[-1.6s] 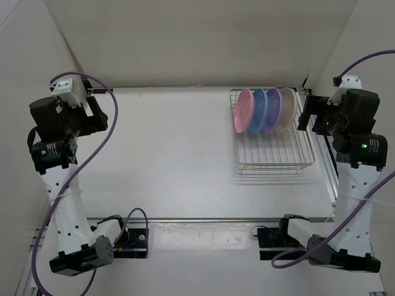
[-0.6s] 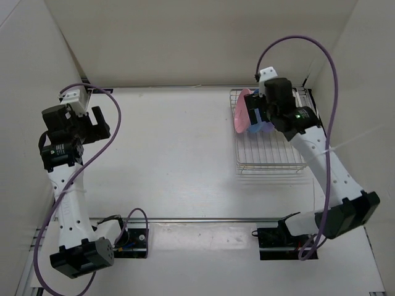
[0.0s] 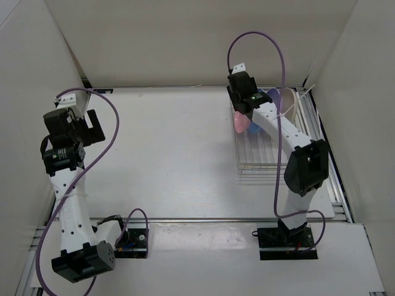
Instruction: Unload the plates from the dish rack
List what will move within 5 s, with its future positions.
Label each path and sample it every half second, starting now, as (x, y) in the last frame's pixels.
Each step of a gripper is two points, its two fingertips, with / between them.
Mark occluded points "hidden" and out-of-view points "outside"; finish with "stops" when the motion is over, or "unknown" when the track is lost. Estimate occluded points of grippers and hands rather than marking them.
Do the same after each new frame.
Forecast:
pink plate: (244, 110) (244, 110) (244, 110) (244, 110) (245, 110) (247, 105) (253, 89) (236, 98) (226, 111) (221, 121) (222, 122)
robot's left gripper: (75, 135)/(99, 129) (75, 136)/(98, 130) (75, 137)/(98, 131) (76, 138)/(99, 132) (76, 138)/(100, 132) (78, 138)/(101, 132) (84, 134)/(105, 130) (146, 109)/(160, 113) (198, 115)/(205, 122) (198, 117)/(205, 122) (196, 112)/(204, 118)
robot's right gripper: (243, 102)/(255, 98) (248, 99)/(256, 97) (251, 102)/(255, 100) (249, 99)/(250, 98) (253, 97)/(253, 97) (255, 90)/(255, 90) (267, 74)/(267, 74) (261, 79)/(261, 79) (242, 99)/(242, 99) (241, 102)/(241, 102) (242, 102)/(242, 102)

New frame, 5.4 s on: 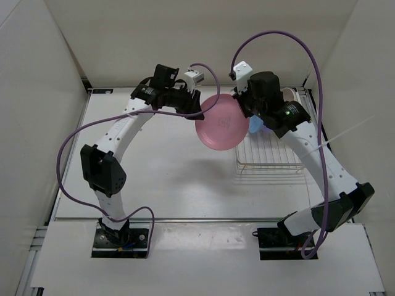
pink plate: (222, 122) (218, 124) (195, 129) (166, 121) (170, 129) stops
robot's left gripper: (200, 115)/(204, 118) (199, 114)/(200, 114) (169, 124)/(170, 124) (148, 131)/(148, 131) (147, 137)/(155, 132) (136, 133)/(150, 128) (93, 126)/(115, 122) (94, 136)/(115, 132) stops
robot's right gripper: (242, 102)/(242, 102) (239, 105)/(242, 103) (240, 106)/(250, 100) (248, 101)/(259, 96) (250, 104)/(264, 97) (263, 100)/(274, 94) (269, 100)/(276, 96) (266, 95)/(274, 91) (262, 99)/(270, 95) (265, 101)/(268, 99) (270, 99)/(270, 99)

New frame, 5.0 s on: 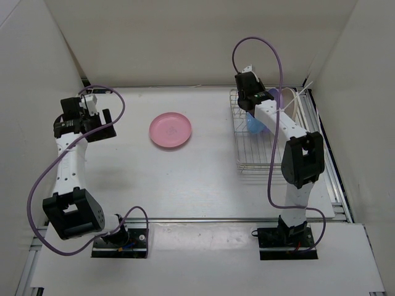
blue plate: (258, 111) (264, 102) (263, 93) (243, 108) (231, 118) (225, 122) (222, 124) (218, 126) (169, 110) (163, 113) (169, 116)
robot's left gripper: (94, 138)/(115, 134) (96, 139)/(116, 134) (103, 135)/(122, 133) (156, 110)/(170, 117) (178, 115)/(193, 119) (191, 117)/(201, 121) (199, 121)/(203, 123) (199, 121)/(199, 121) (149, 119)/(149, 119) (148, 124)/(148, 124) (151, 124)/(152, 124)
robot's right gripper: (270, 99)/(270, 99) (272, 93)/(272, 93) (291, 71)/(291, 71) (266, 90)/(266, 90) (249, 102)/(249, 102) (245, 104)/(245, 104) (242, 105)/(242, 105) (238, 108)/(245, 103) (243, 109)/(256, 102) (247, 106)/(261, 99) (248, 105)/(262, 98)

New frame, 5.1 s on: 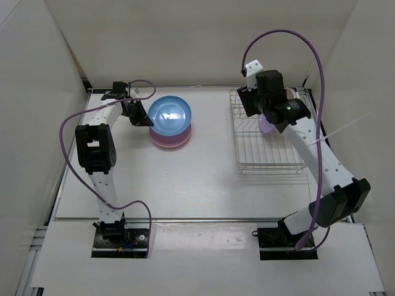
blue plate: (170, 116) (170, 121) (172, 127) stops
purple plate: (272, 110) (272, 110) (272, 110) (272, 110) (272, 110) (272, 110) (272, 110) (272, 110) (272, 111) (275, 101) (263, 94)
robot's left gripper: (153, 125)/(153, 125) (152, 130)/(153, 129) (151, 135)/(156, 131) (146, 135)/(160, 128) (124, 117)/(143, 113) (118, 130)/(138, 127) (118, 134)/(136, 130) (116, 134)/(134, 129) (116, 134)/(133, 129) (118, 139)/(135, 136) (151, 121)/(164, 126)
robot's right gripper: (248, 105)/(263, 98) (250, 104)/(265, 97) (250, 105)/(265, 98) (254, 106)/(270, 99) (272, 108)/(284, 103) (274, 99)/(285, 95) (279, 100)/(284, 98) (283, 100)/(283, 100) (283, 99)/(283, 99) (290, 86)/(290, 86) (286, 79)/(286, 79)

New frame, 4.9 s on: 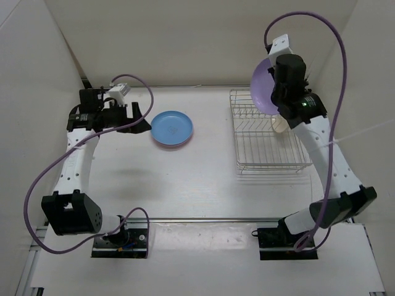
purple plate: (270, 86) (234, 126) (227, 131) (226, 131) (225, 130) (217, 137) (182, 105) (175, 114) (172, 121) (172, 126) (172, 126)
robot's left gripper: (137, 125)/(151, 127) (193, 122)/(201, 130) (201, 121)/(209, 127) (202, 122)/(206, 124) (203, 121)/(203, 122) (198, 130)/(198, 130) (157, 105)/(157, 105) (154, 124)/(154, 124) (153, 127)/(154, 127) (152, 129)/(154, 128) (146, 130)/(162, 124)
robot's right gripper: (296, 74)/(296, 74) (253, 108)/(253, 108) (245, 112)/(245, 112) (245, 111)/(245, 111) (244, 112)/(244, 112) (238, 115)/(247, 109) (247, 109)/(258, 103) (251, 107)/(263, 101) (252, 107)/(264, 101) (254, 105)/(266, 99) (255, 108)/(268, 101)

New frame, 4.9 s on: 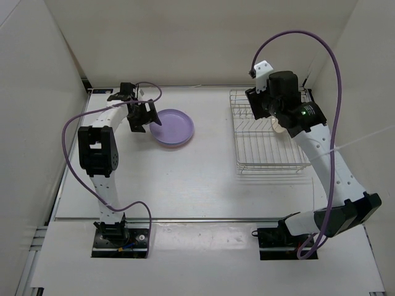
cream plate: (285, 110) (285, 110) (285, 110) (285, 110) (285, 110) (285, 110) (289, 103) (292, 85) (241, 122) (235, 126) (234, 124)
robot's left gripper: (146, 131)/(161, 124) (130, 121)/(149, 118) (120, 130)/(140, 129) (118, 129)/(139, 128) (118, 129)/(139, 128) (117, 129)/(137, 127) (117, 128)/(138, 127) (141, 118)/(157, 122) (200, 120)/(208, 128) (208, 118)/(214, 125) (210, 119)/(211, 119)
robot's right gripper: (254, 107)/(266, 101) (283, 106)/(296, 100) (291, 100)/(302, 95) (288, 102)/(299, 98) (294, 101)/(297, 101) (299, 100)/(299, 100) (309, 91)/(309, 91) (320, 76)/(320, 76) (263, 106)/(263, 106) (258, 109)/(258, 109) (257, 109)/(257, 109)

